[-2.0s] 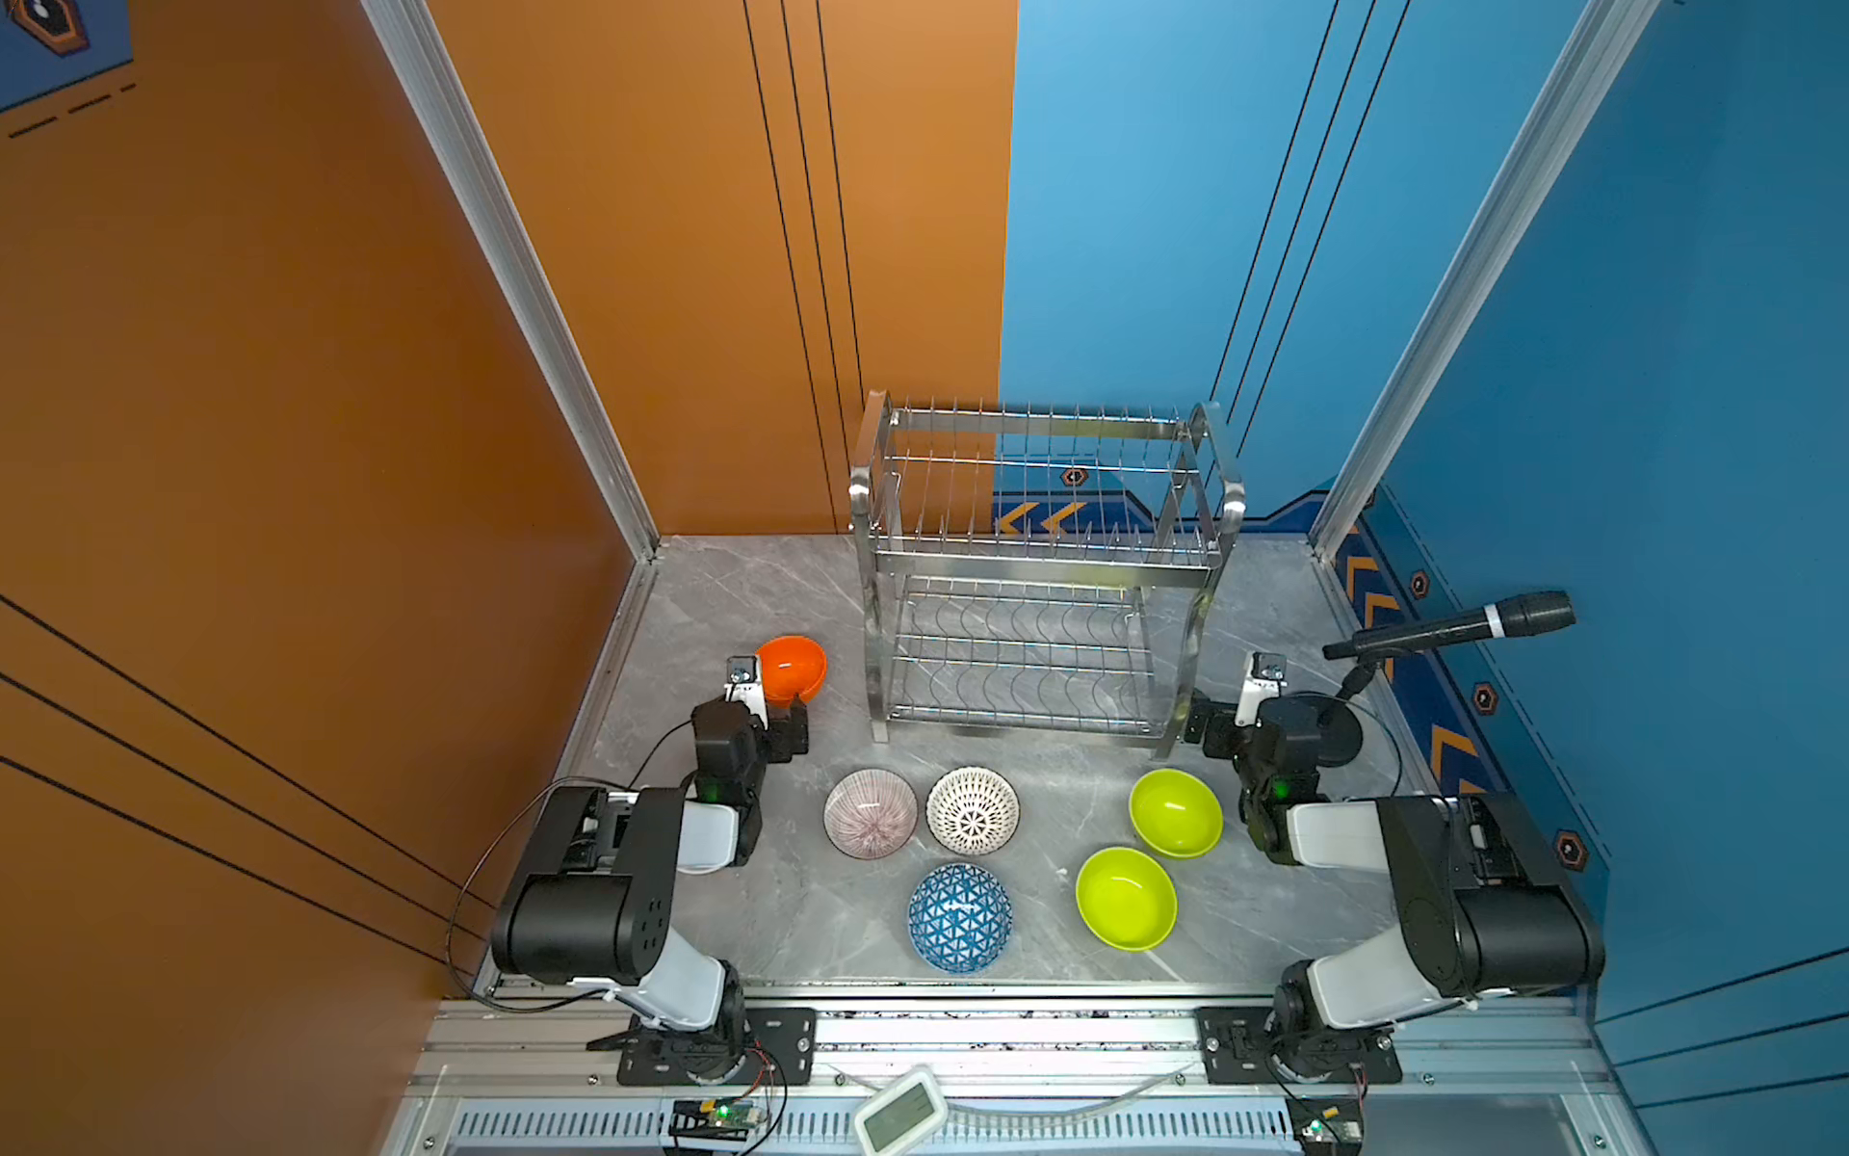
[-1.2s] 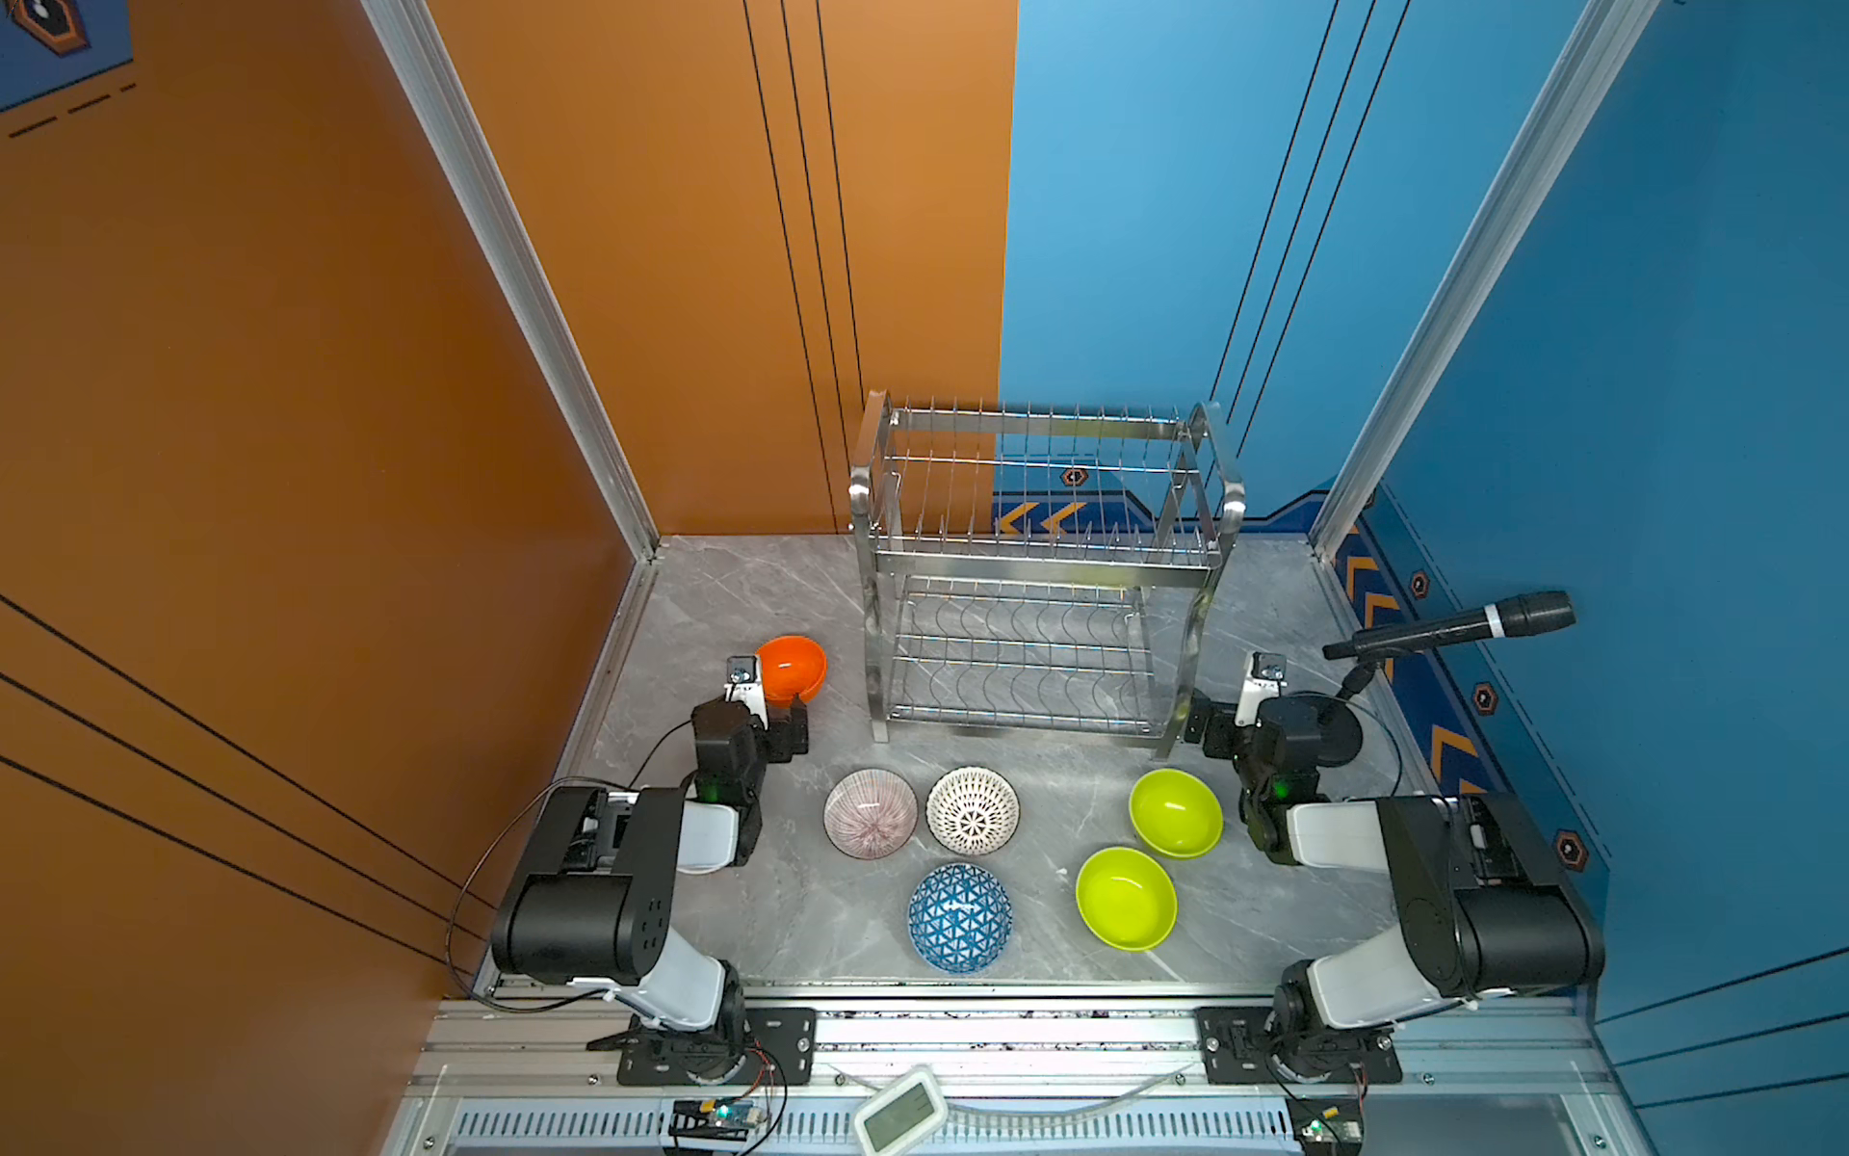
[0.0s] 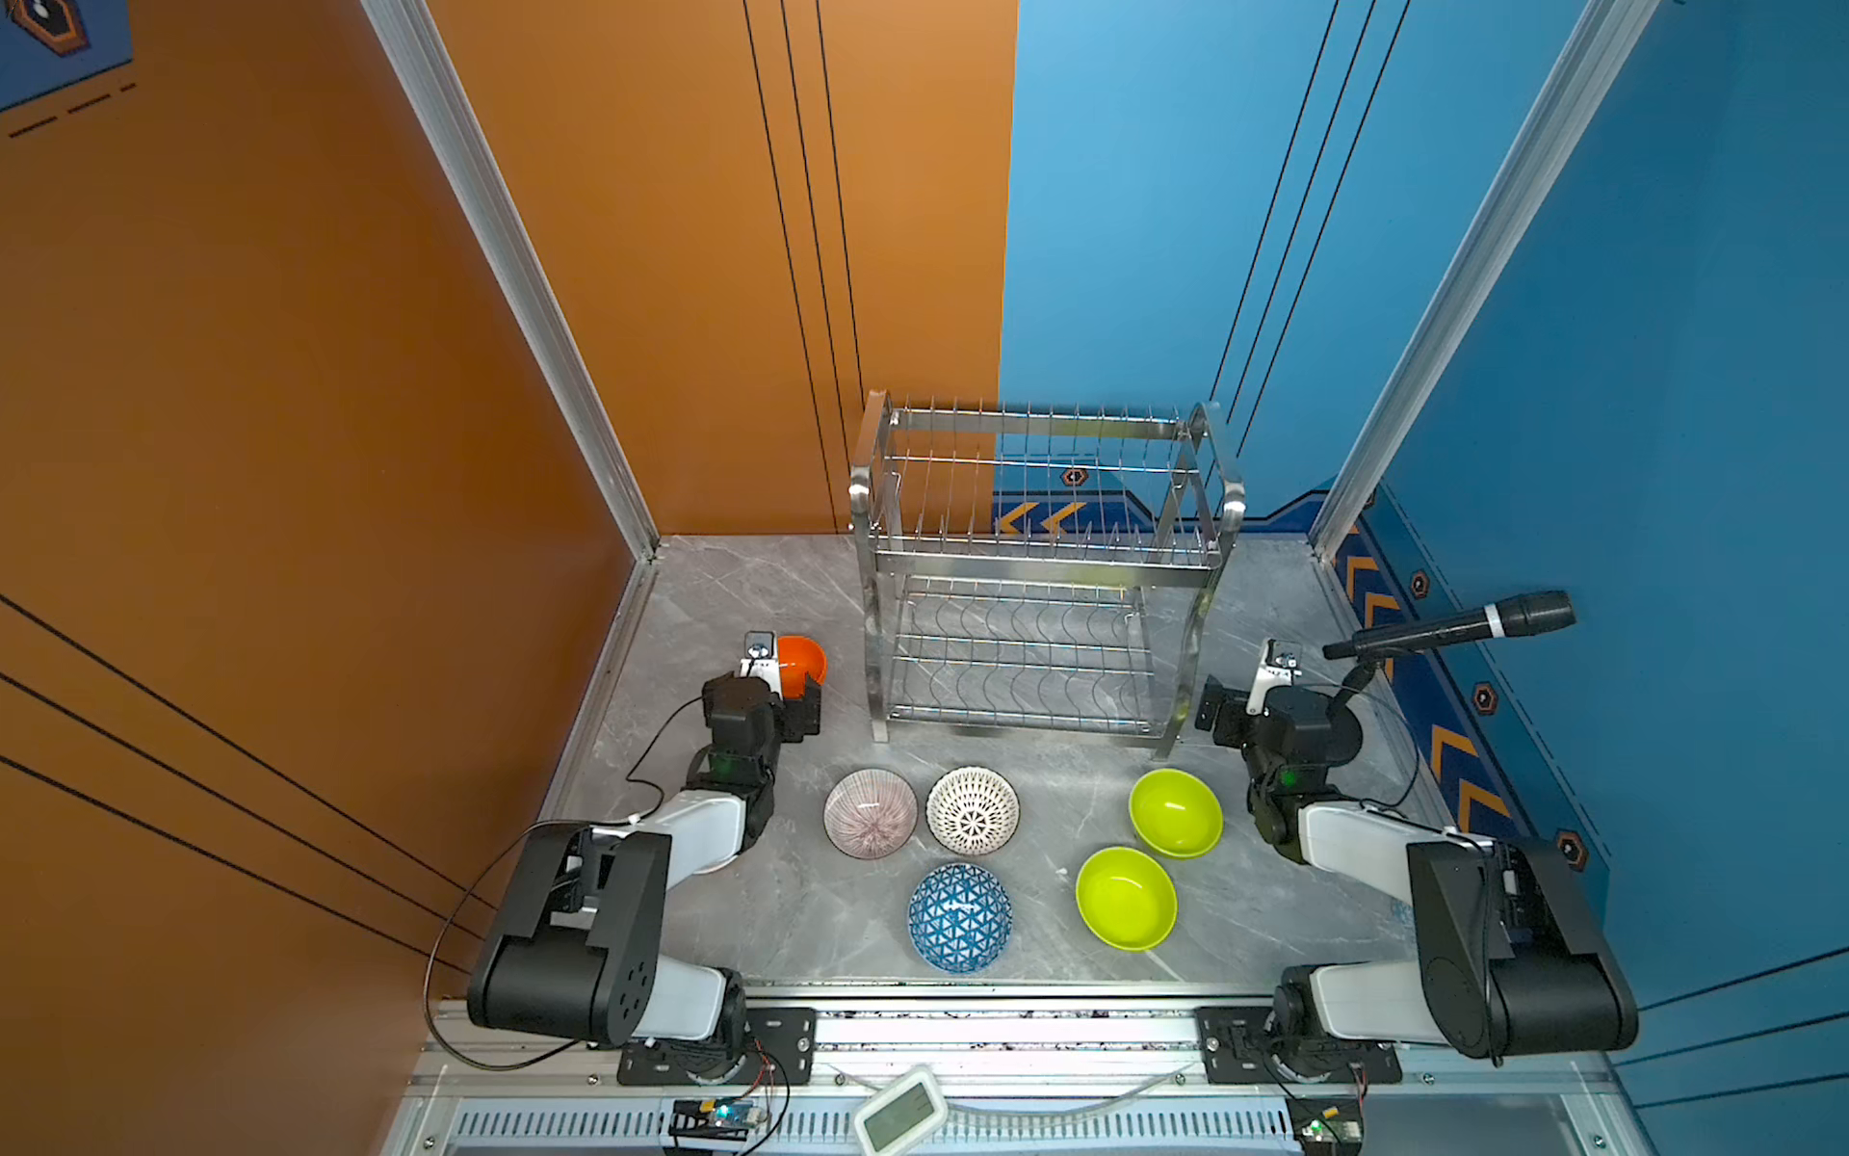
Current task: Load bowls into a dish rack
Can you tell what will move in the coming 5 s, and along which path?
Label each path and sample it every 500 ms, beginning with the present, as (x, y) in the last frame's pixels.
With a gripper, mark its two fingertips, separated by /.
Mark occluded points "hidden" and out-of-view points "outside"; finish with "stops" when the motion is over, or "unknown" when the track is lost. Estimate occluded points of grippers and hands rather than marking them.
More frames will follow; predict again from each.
two-tier metal dish rack: (1040, 569) (1040, 569) (1040, 569) (1040, 569) (1039, 567) (1031, 554) (1014, 531) stops
robot's left gripper: (735, 676)/(806, 678) (730, 660)/(804, 652) (797, 669)/(862, 662) (834, 684)/(891, 680) (826, 691)/(883, 685) (816, 706)/(876, 700) (805, 701)/(867, 694) (802, 707)/(865, 701) (773, 734)/(843, 723) (749, 738)/(819, 713) (763, 751)/(834, 727)
robot's right gripper: (1211, 680)/(1285, 691) (1240, 670)/(1315, 695) (1247, 670)/(1315, 702) (1174, 698)/(1224, 708) (1159, 674)/(1189, 677) (1149, 644)/(1165, 645) (1133, 622)/(1147, 621) (1137, 611)/(1156, 610) (1159, 621)/(1194, 625) (1158, 681)/(1198, 687) (1065, 742)/(1103, 729)

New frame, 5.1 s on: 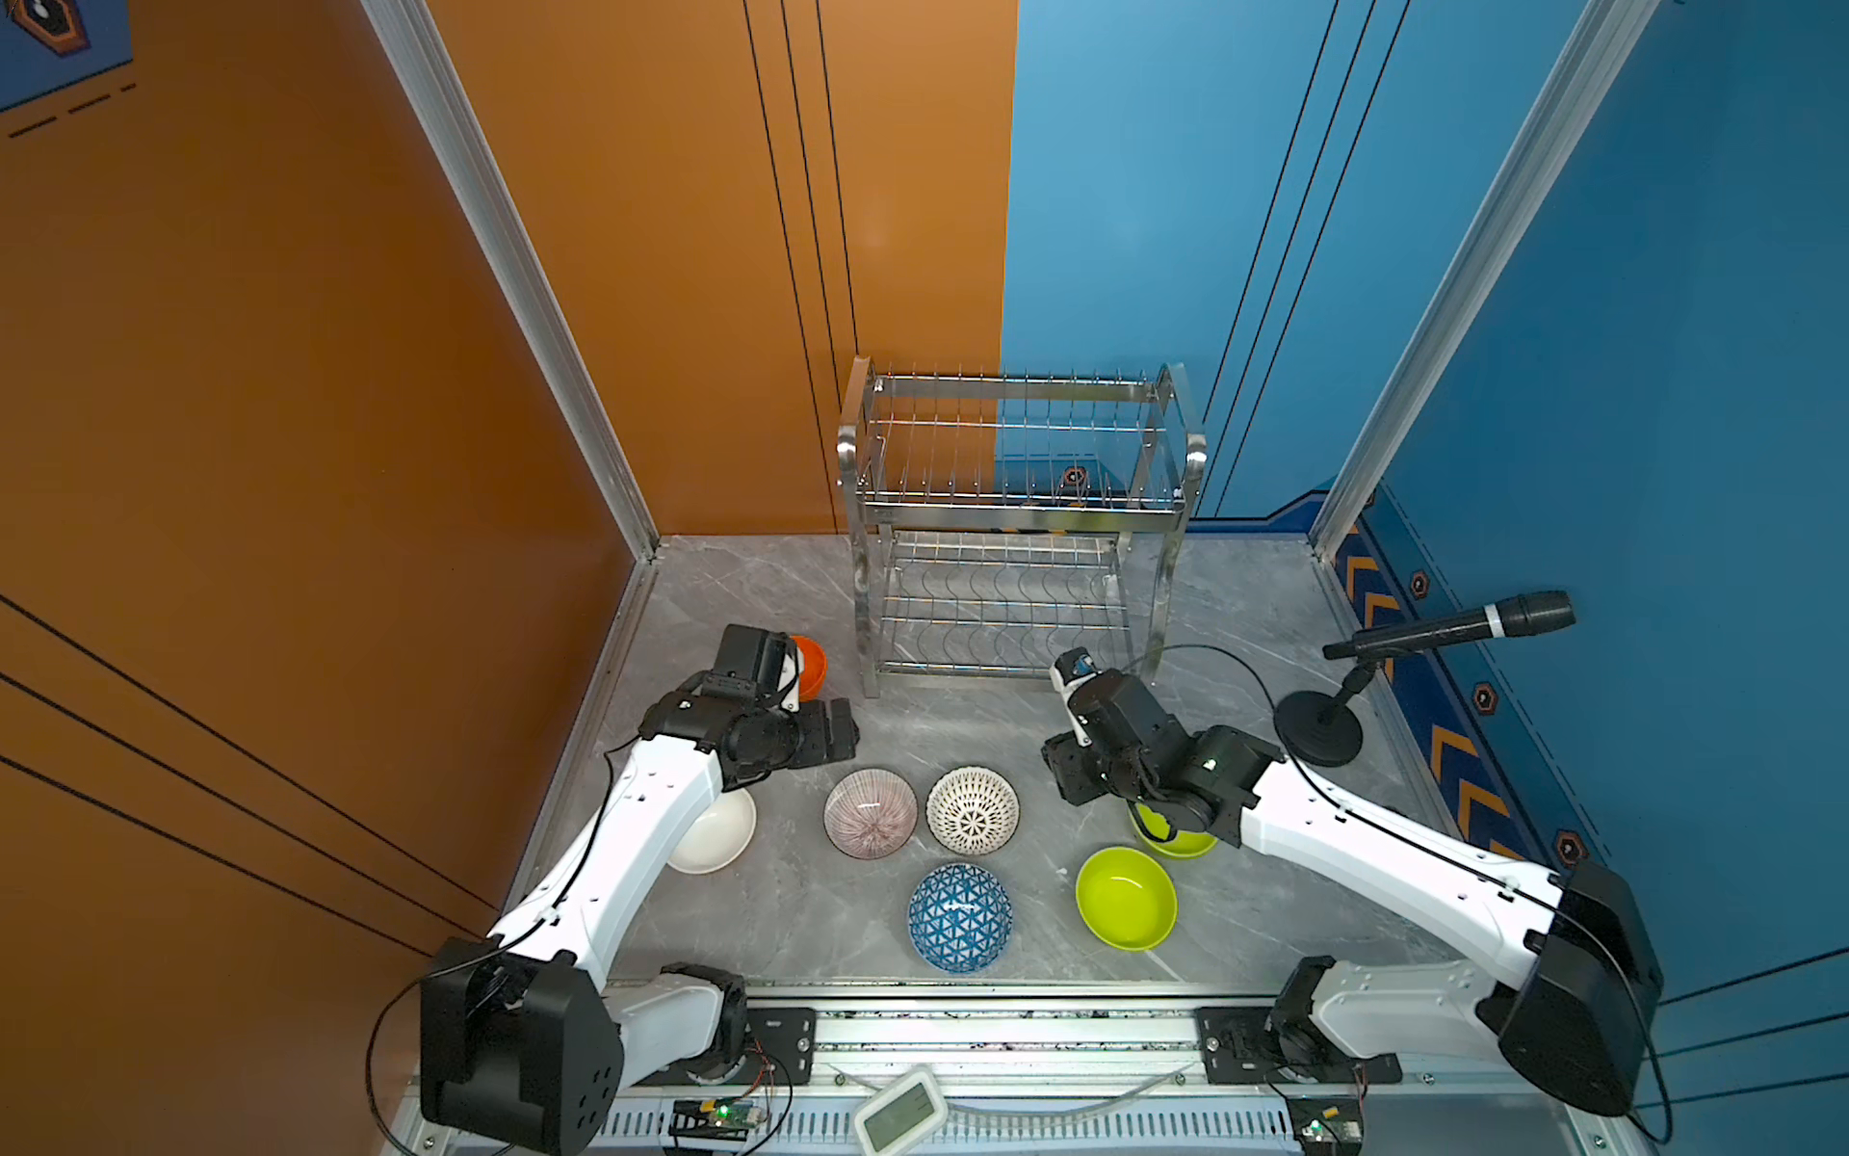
lime green bowl: (1176, 812) (1176, 812) (1176, 812) (1176, 812) (1175, 806) (1174, 798) (1142, 769) (1089, 725) (1037, 682) (984, 658) (950, 618)
robot's left gripper: (784, 749)/(856, 735) (853, 736)/(919, 763) (889, 738)/(943, 778) (894, 722)/(946, 764) (878, 711)/(932, 748) (841, 686)/(902, 712) (808, 673)/(874, 687) (780, 675)/(850, 680) stops
robot's right gripper: (1047, 752)/(1085, 737) (1086, 778)/(1128, 768) (1111, 795)/(1151, 792) (1119, 811)/(1141, 810) (1122, 813)/(1130, 813) (1129, 805)/(1133, 805) (1121, 758)/(1124, 758) (1055, 707)/(1059, 706) (995, 687)/(998, 686) (948, 656)/(951, 656) (916, 608)/(919, 609)

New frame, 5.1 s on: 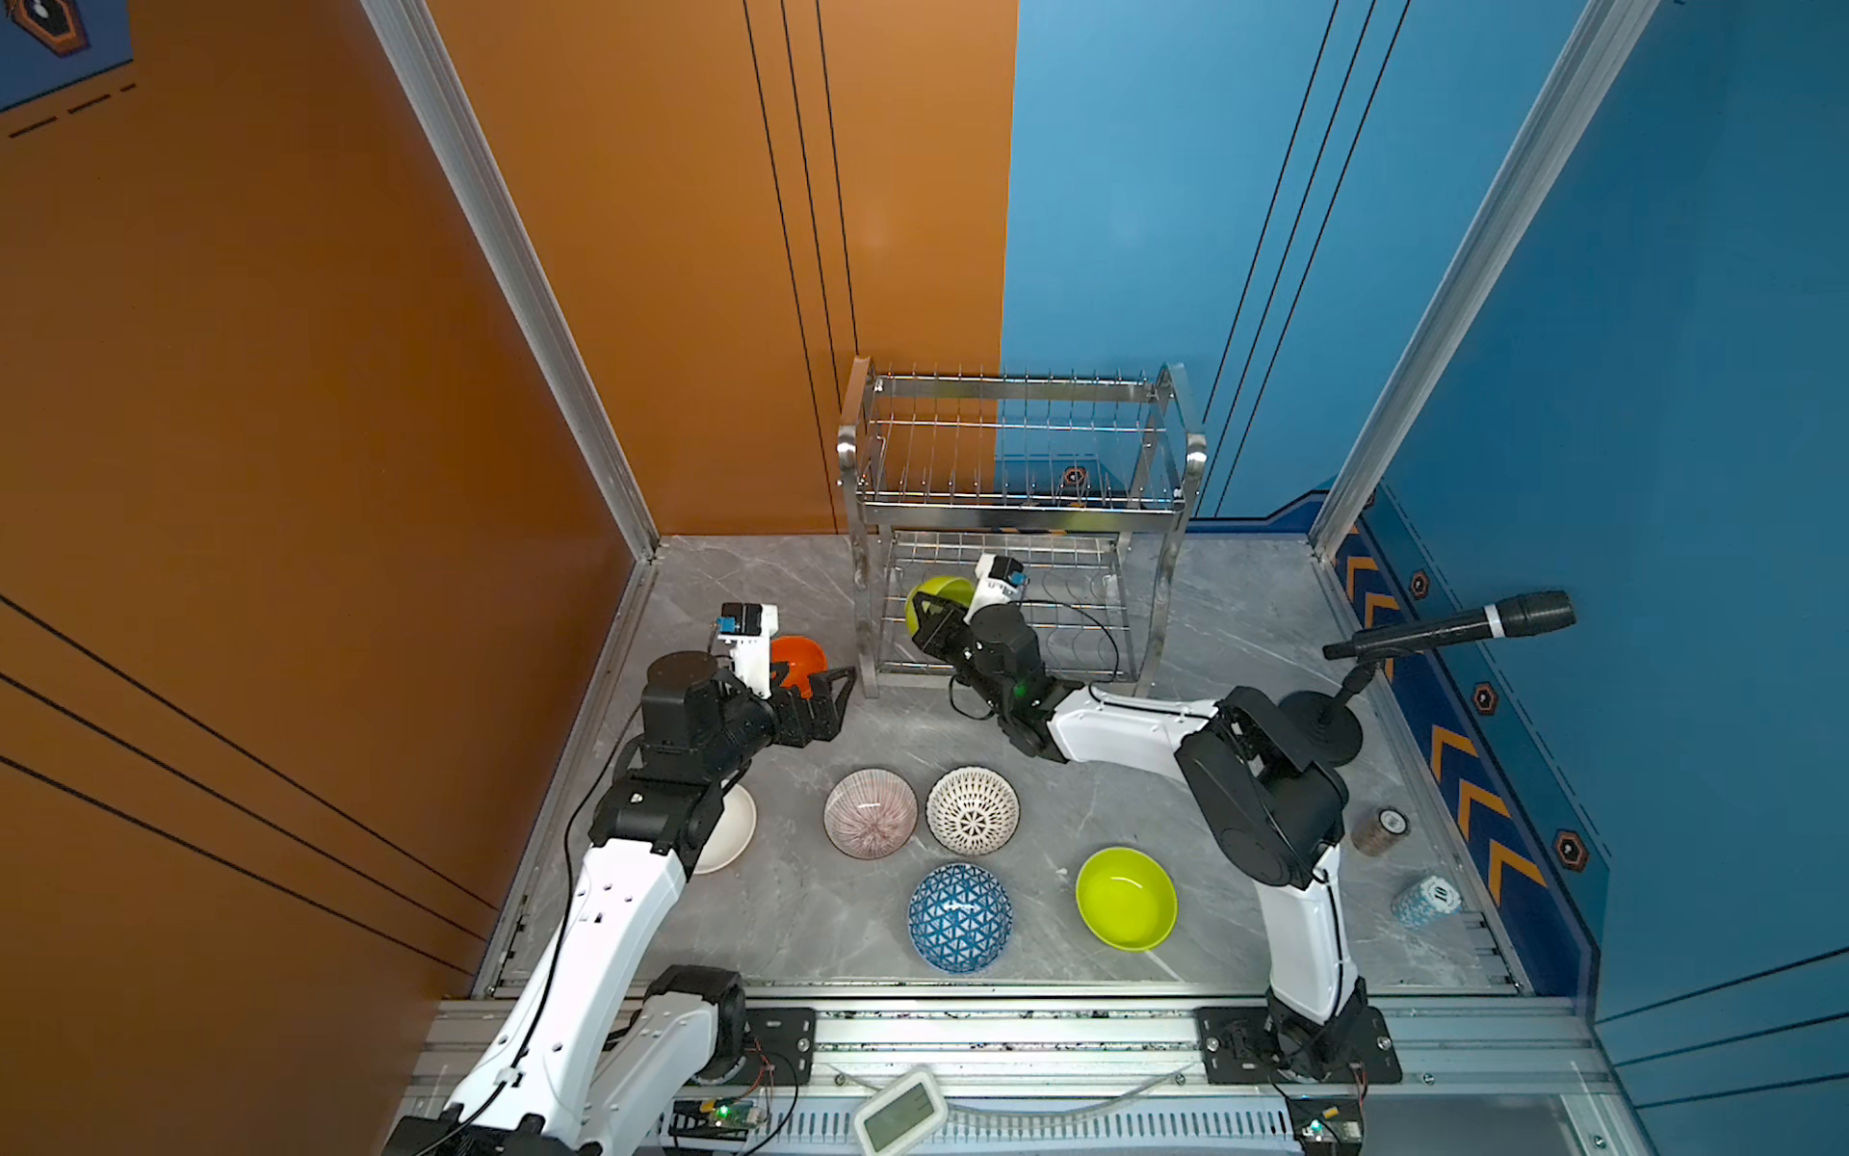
lime green bowl: (945, 610) (933, 582) (907, 561) stops
robot's right gripper: (919, 596)/(921, 598) (920, 558)/(922, 559) (892, 542)/(893, 543) (902, 527)/(903, 528) (903, 530)/(904, 532) (907, 533)/(908, 535) (913, 542)/(915, 547) (923, 547)/(929, 557) (945, 555)/(956, 570) (958, 574)/(976, 591) (958, 595)/(982, 609)

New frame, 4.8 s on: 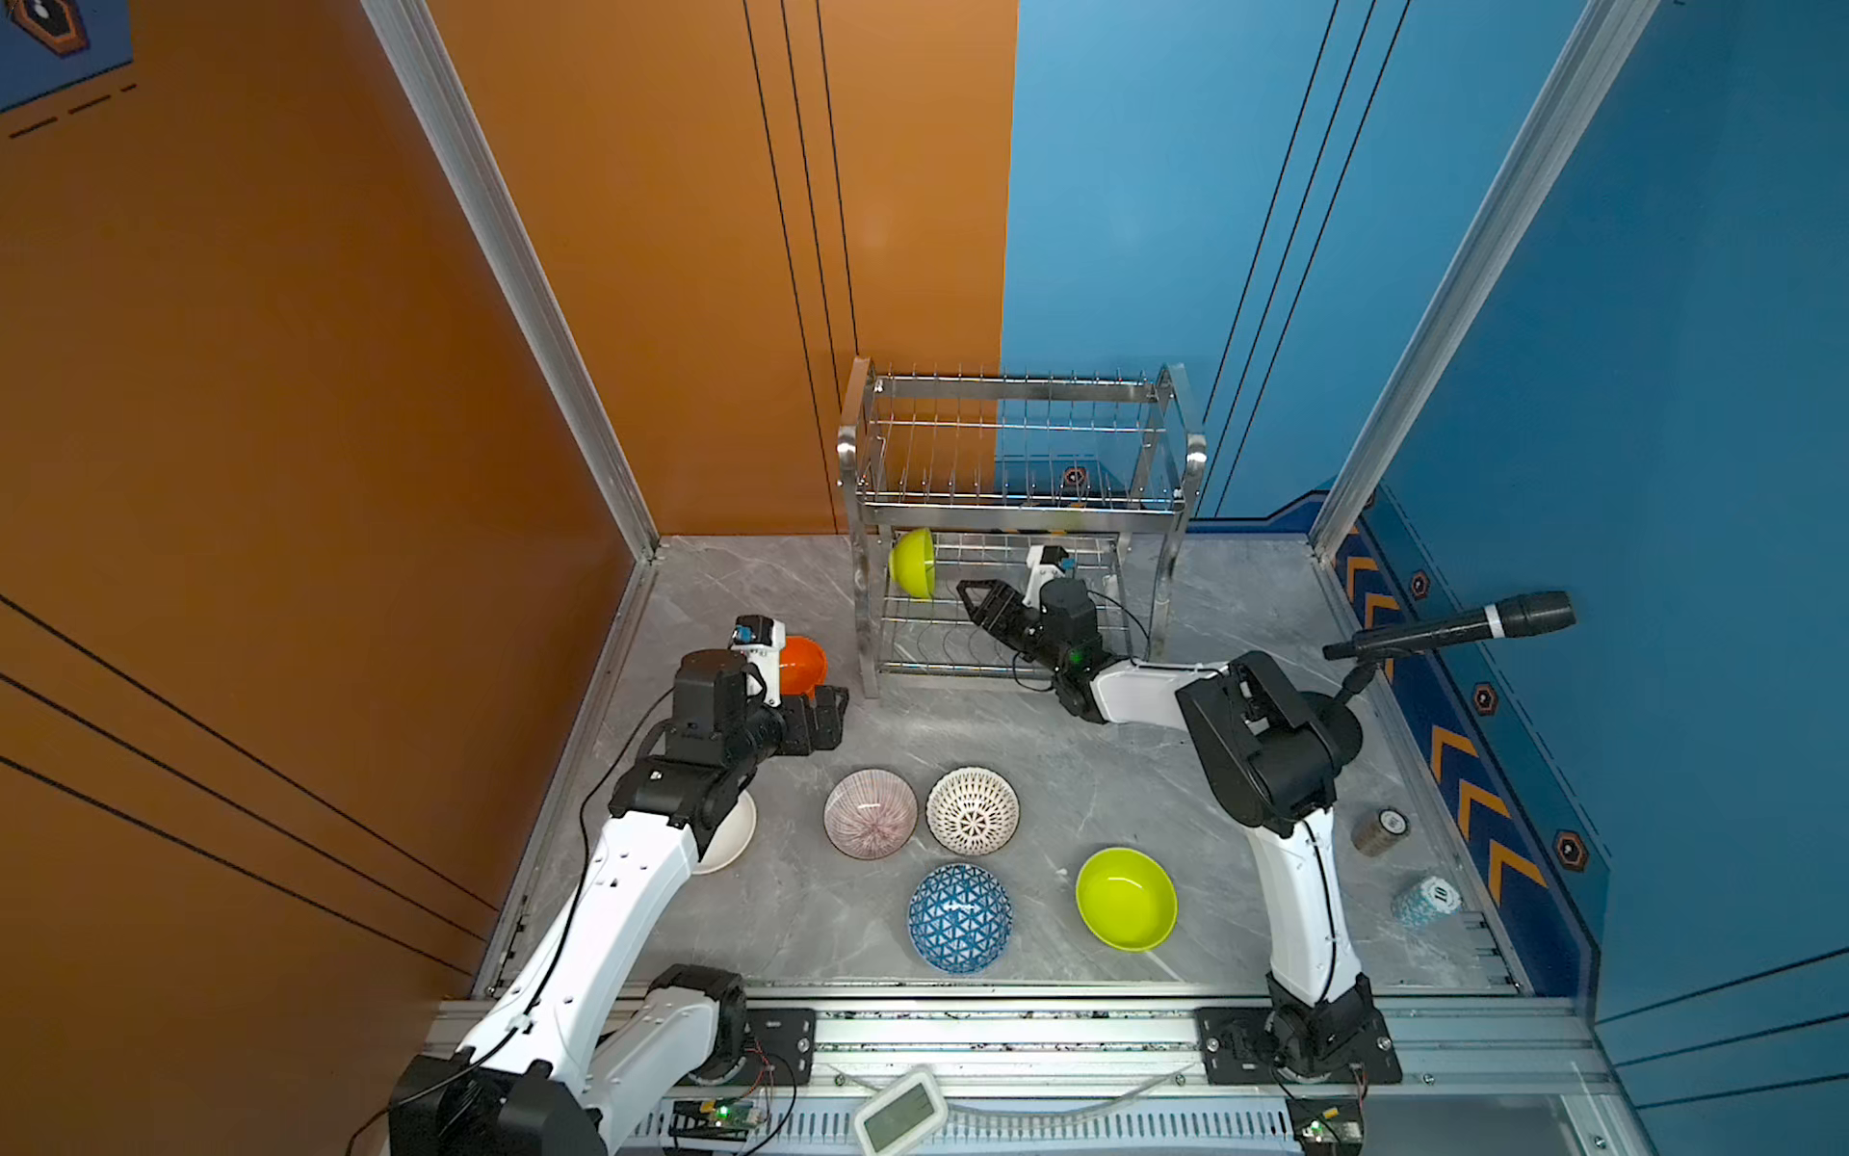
robot's right gripper: (961, 584)/(982, 600) (952, 620)/(981, 631) (959, 650)/(995, 649) (978, 650)/(1014, 647) (972, 669)/(1007, 666) (973, 670)/(1008, 670) (975, 672)/(1010, 673) (977, 675)/(1011, 676) (981, 675)/(1016, 676) (993, 682)/(1028, 672) (999, 741)/(1029, 718)

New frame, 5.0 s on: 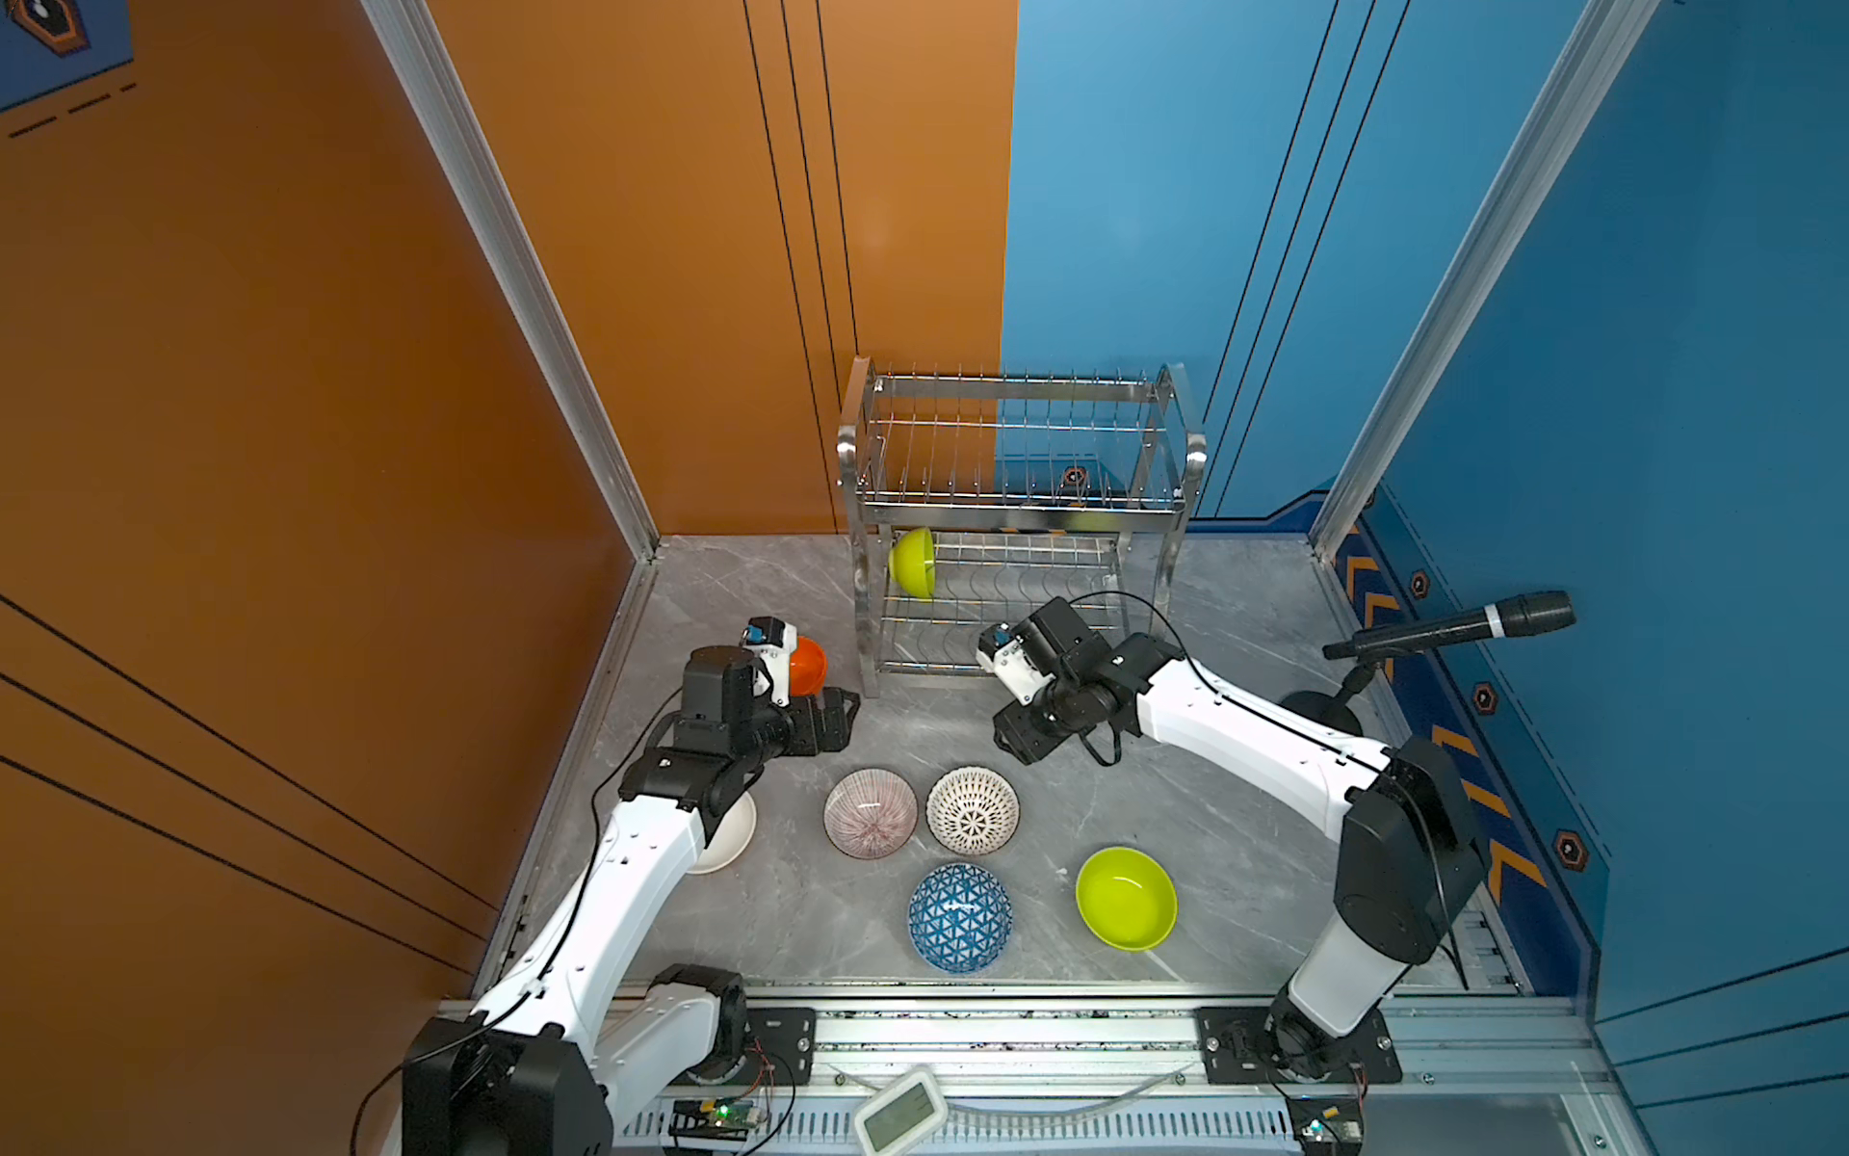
robot's left gripper: (791, 702)/(857, 700) (815, 698)/(885, 704) (831, 634)/(891, 638) (853, 615)/(878, 616) (863, 605)/(877, 607) (864, 606)/(878, 608) (862, 629)/(876, 631) (846, 639)/(891, 640) (790, 697)/(857, 686) (765, 731)/(831, 710) (770, 730)/(835, 712)
robot's right gripper: (999, 741)/(1029, 718) (1037, 722)/(1073, 706) (1149, 651)/(1193, 655) (1133, 624)/(1173, 627) (1132, 611)/(1155, 614) (1139, 611)/(1154, 611) (1143, 635)/(1157, 635) (1143, 635)/(1182, 638) (1131, 711)/(1181, 711) (1088, 832)/(1135, 820) (1076, 927)/(1112, 913)

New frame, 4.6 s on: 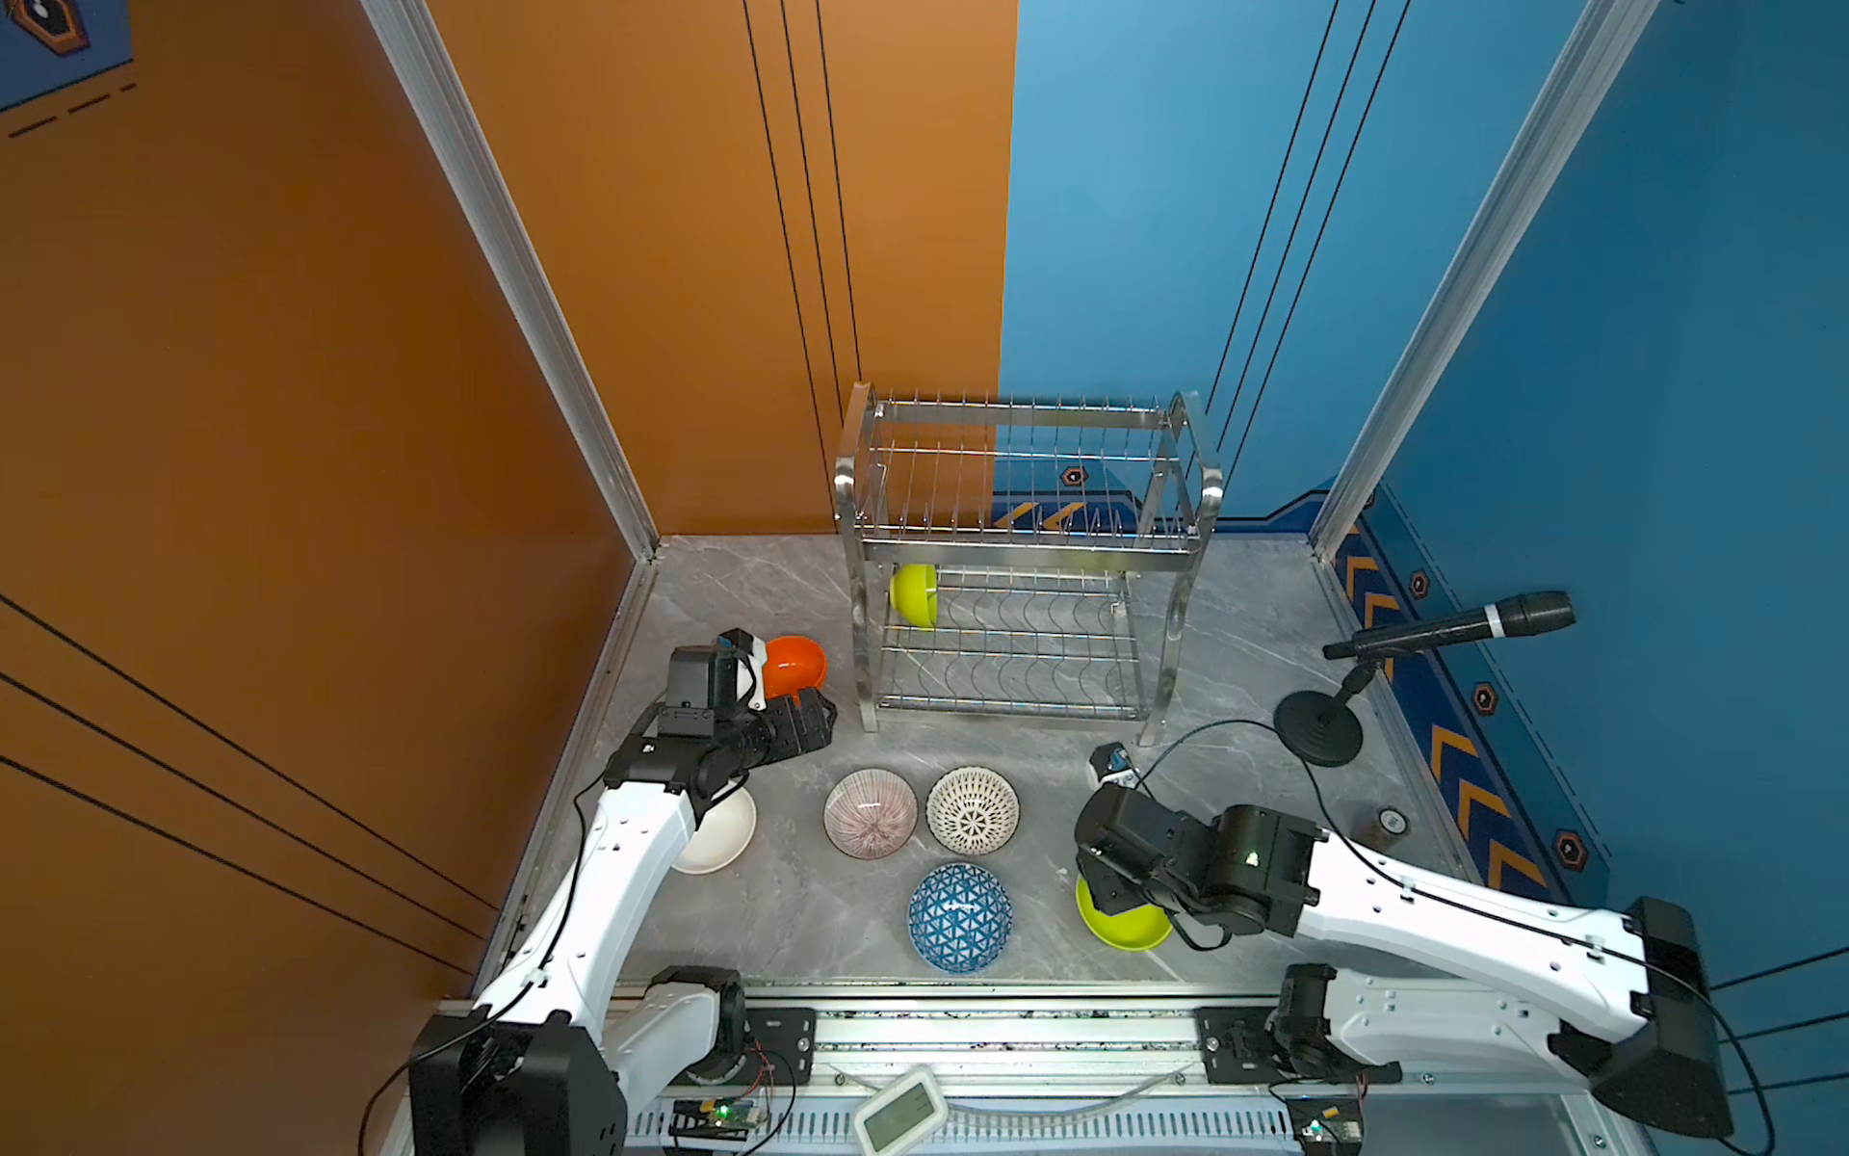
lime green bowl: (1127, 899) (1129, 897) (1131, 895) (1128, 872) (1091, 777) (1022, 676) (990, 613) (971, 592) (959, 592) (951, 592) (942, 590)
robot's left gripper: (768, 730)/(833, 711) (770, 730)/(835, 712) (771, 730)/(836, 713) (773, 727)/(837, 710) (785, 722)/(847, 708) (810, 719)/(870, 713) (823, 718)/(881, 716) stops
robot's right gripper: (1081, 861)/(1124, 848) (1077, 929)/(1110, 915) (1070, 918)/(1087, 912) (1082, 896)/(1085, 895) (1055, 793)/(1059, 792) (980, 684)/(983, 684) (967, 606)/(970, 607) (964, 565)/(966, 566) (961, 561)/(962, 563) (954, 565)/(955, 566) (947, 558)/(947, 559)

